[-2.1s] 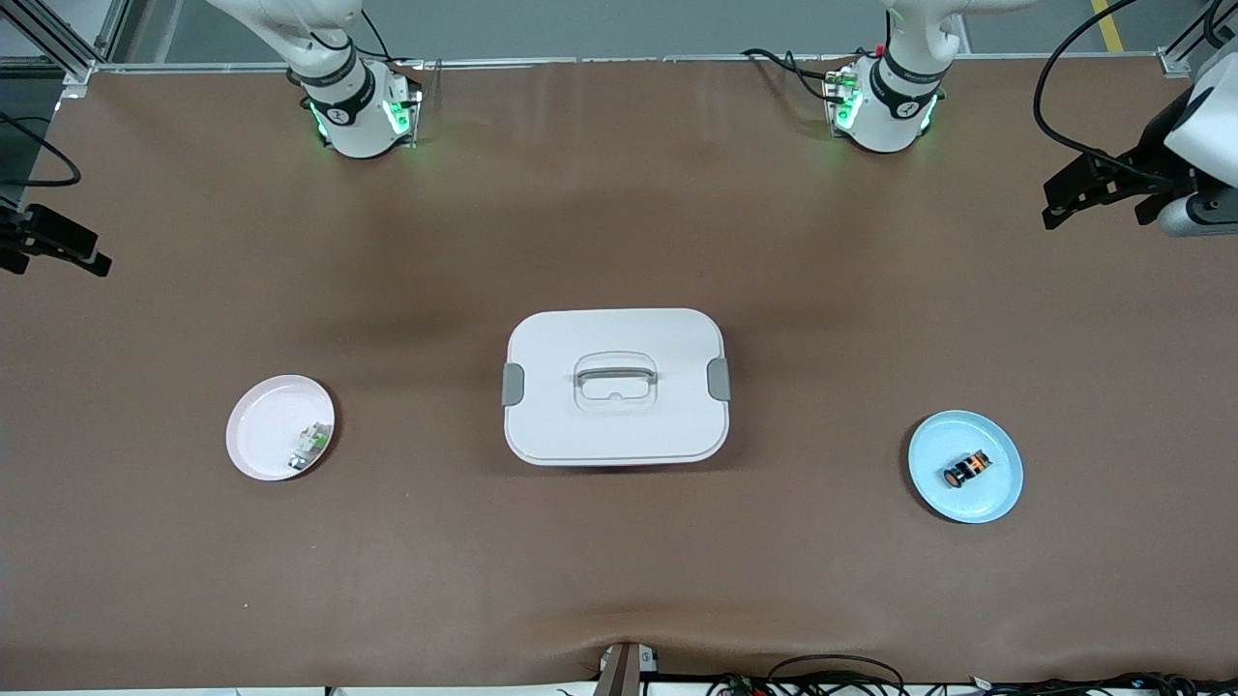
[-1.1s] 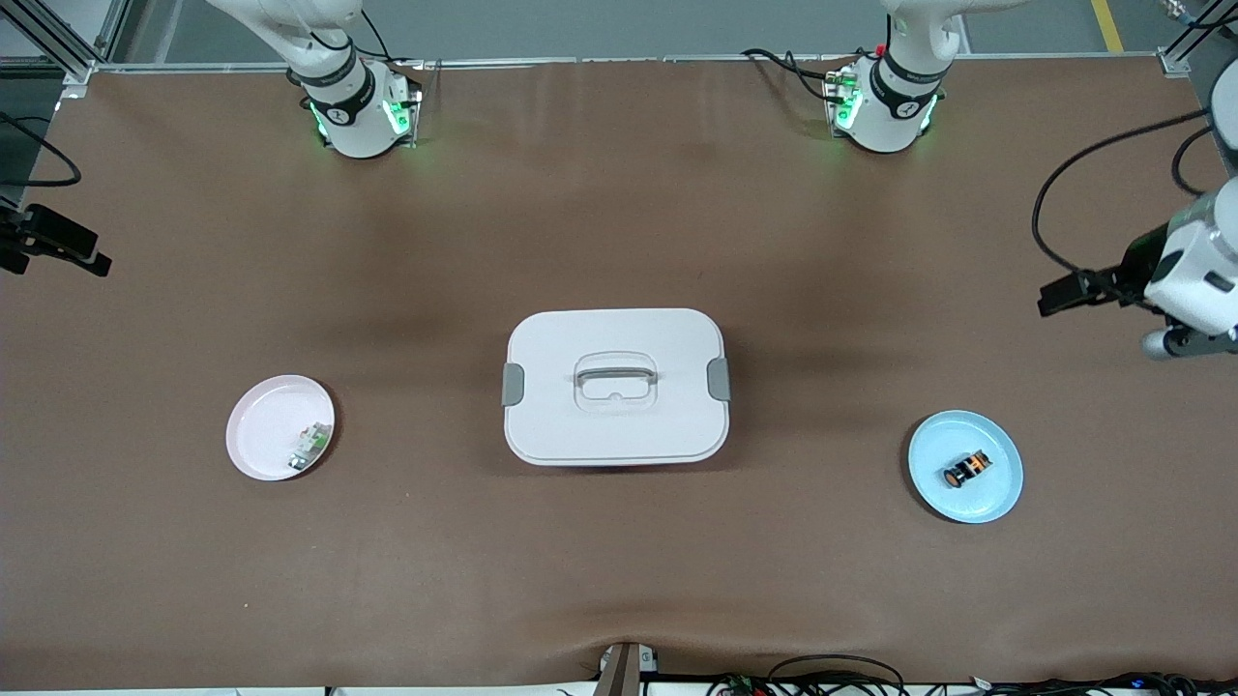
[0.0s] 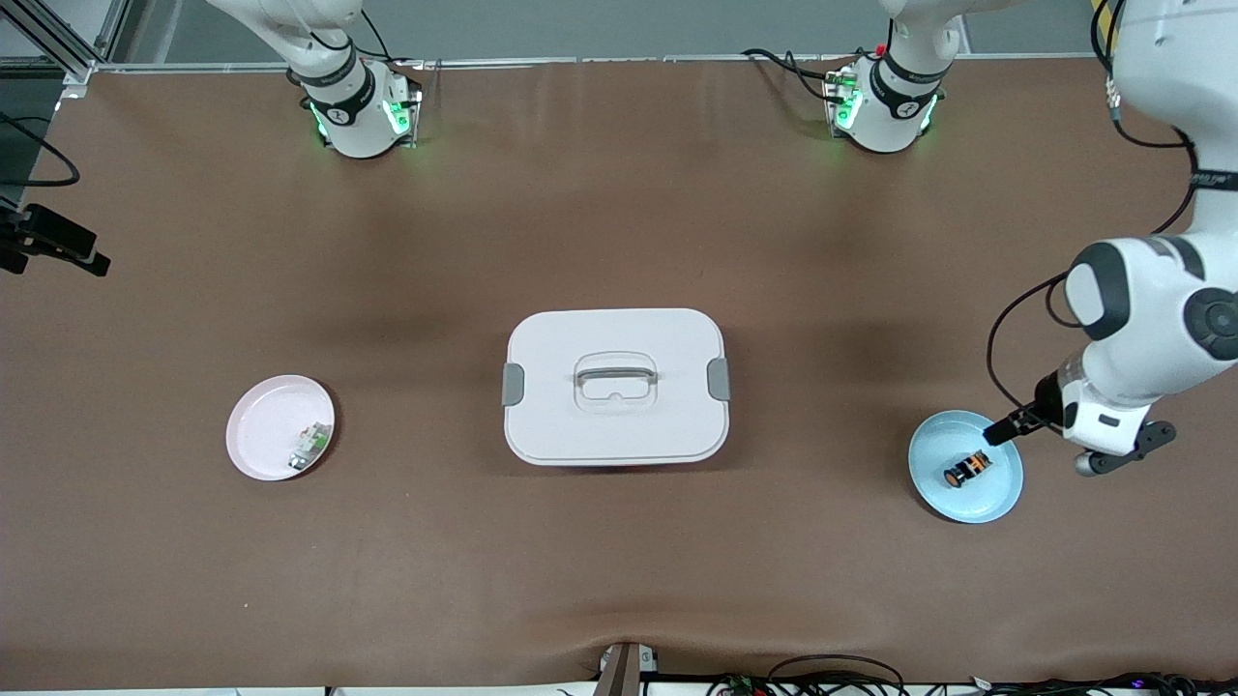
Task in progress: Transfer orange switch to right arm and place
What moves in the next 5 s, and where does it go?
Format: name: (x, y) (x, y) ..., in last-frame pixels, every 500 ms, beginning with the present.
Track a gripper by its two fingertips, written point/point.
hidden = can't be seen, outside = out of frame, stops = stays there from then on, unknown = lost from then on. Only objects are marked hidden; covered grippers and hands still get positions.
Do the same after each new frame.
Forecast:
orange and black switch: (967, 468) (967, 468) (967, 468) (967, 468) (968, 465) (967, 457) (913, 434) (831, 410) (764, 390) (700, 369) (640, 350)
robot's left gripper: (991, 441)/(1037, 417) (966, 464)/(1006, 439) (948, 479)/(987, 455) (950, 482)/(984, 458) (955, 480)/(983, 460) (956, 470)/(983, 445) (904, 449)/(927, 418) (817, 434)/(832, 396) (712, 410)/(721, 365) (655, 392)/(662, 345) (634, 380)/(640, 333)
robot's right gripper: (28, 266)/(104, 269) (28, 266)/(104, 269) (28, 266)/(104, 268) (28, 265)/(104, 268) (29, 263)/(105, 266) (29, 262)/(105, 265) (29, 262)/(105, 265) (43, 268)/(118, 269) (114, 299)/(183, 295) (252, 298)/(311, 294) (369, 309)/(417, 309)

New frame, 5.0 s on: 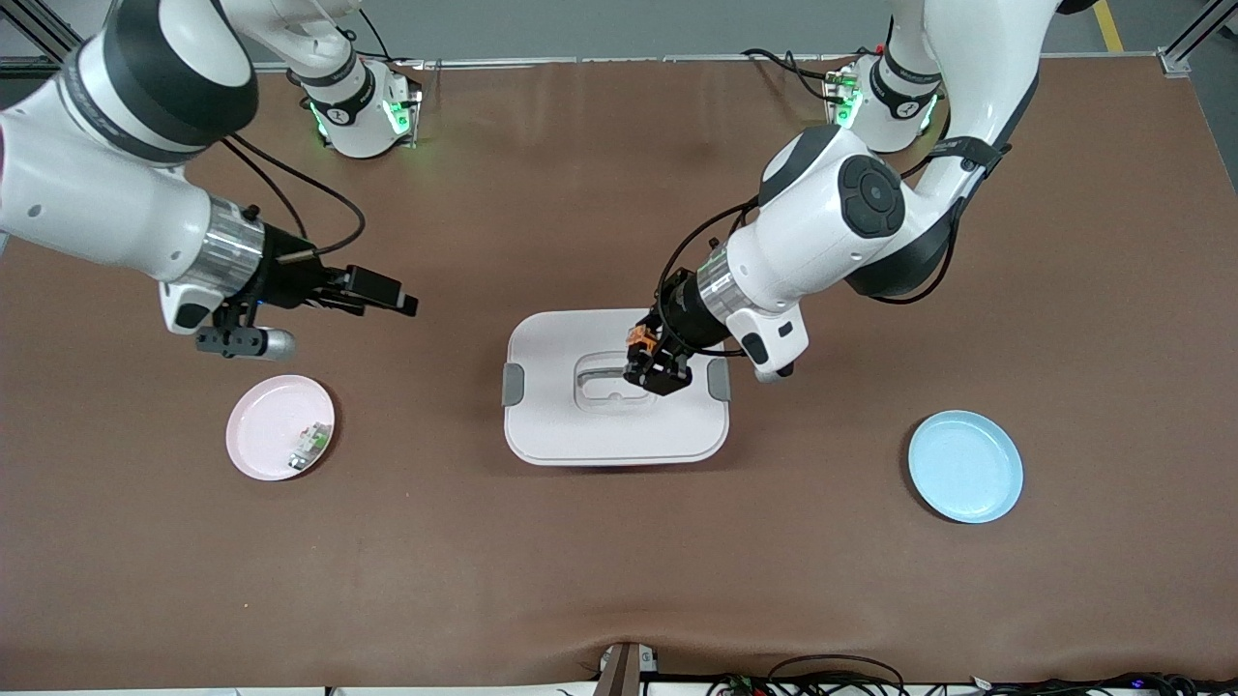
orange and black switch: (640, 350) (632, 350) (605, 338) (593, 328) (582, 319) (581, 319) (580, 319) (579, 319) (578, 319) (572, 320) (521, 324)
robot's left gripper: (634, 380)/(640, 333) (627, 381)/(632, 333) (600, 369)/(603, 319) (578, 351)/(580, 301) (576, 347)/(578, 298) (574, 347)/(577, 297) (574, 347)/(576, 297) (573, 346)/(575, 296) (573, 346)/(576, 296) (590, 368)/(592, 301) (653, 393)/(660, 329)
robot's right gripper: (364, 307)/(413, 307) (447, 327)/(483, 333) (533, 336)/(569, 338) (550, 335)/(587, 335) (561, 331)/(599, 330) (558, 320)/(596, 320) (557, 317)/(595, 318) (577, 318)/(596, 318) (578, 318)/(596, 318) (576, 319)/(594, 320) (531, 321)/(550, 320)

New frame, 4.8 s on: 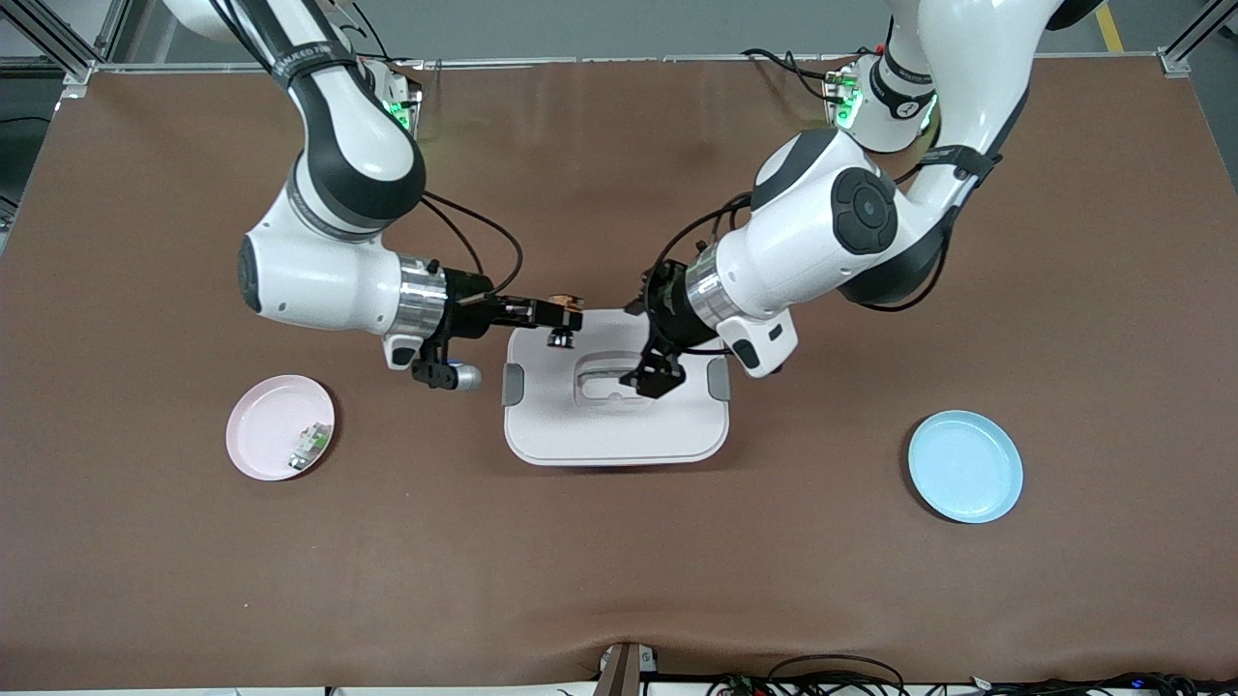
orange and black switch: (563, 321) (442, 329) (321, 364) (258, 401) (250, 419) (256, 425) (267, 421) stops
robot's left gripper: (624, 380)/(628, 314) (717, 430)/(732, 369) (831, 441)/(862, 389) (960, 420)/(1013, 385) (1056, 388)/(1118, 360) (1082, 348)/(1154, 326) (1078, 327)/(1153, 307) (1076, 319)/(1155, 305) (1068, 275)/(1153, 261) (1079, 244)/(1165, 231) (1082, 241)/(1168, 229)
robot's right gripper: (563, 320)/(581, 321) (441, 328)/(462, 321) (309, 366)/(333, 350) (243, 414)/(261, 391) (235, 434)/(249, 411) (247, 438)/(257, 414) (259, 432)/(266, 409) (269, 425)/(275, 403) (271, 426)/(277, 404) (269, 428)/(277, 404) (259, 442)/(275, 393)

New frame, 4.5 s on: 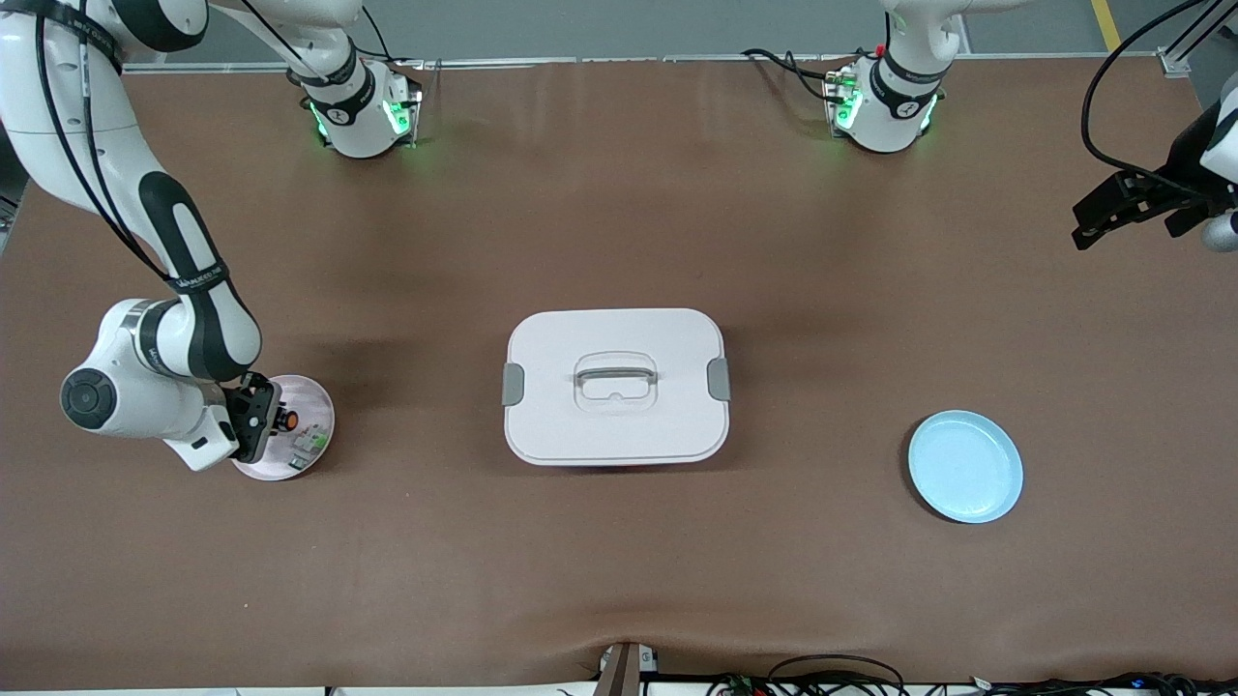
robot's right gripper: (269, 430)/(277, 404) (258, 440)/(276, 392) (236, 422)/(274, 386) (227, 390)/(277, 393) (216, 382)/(266, 391) (173, 407)/(229, 412) (128, 404)/(188, 409) (94, 350)/(160, 360) (103, 311)/(171, 320) (117, 306)/(184, 314) (88, 290)/(156, 299)

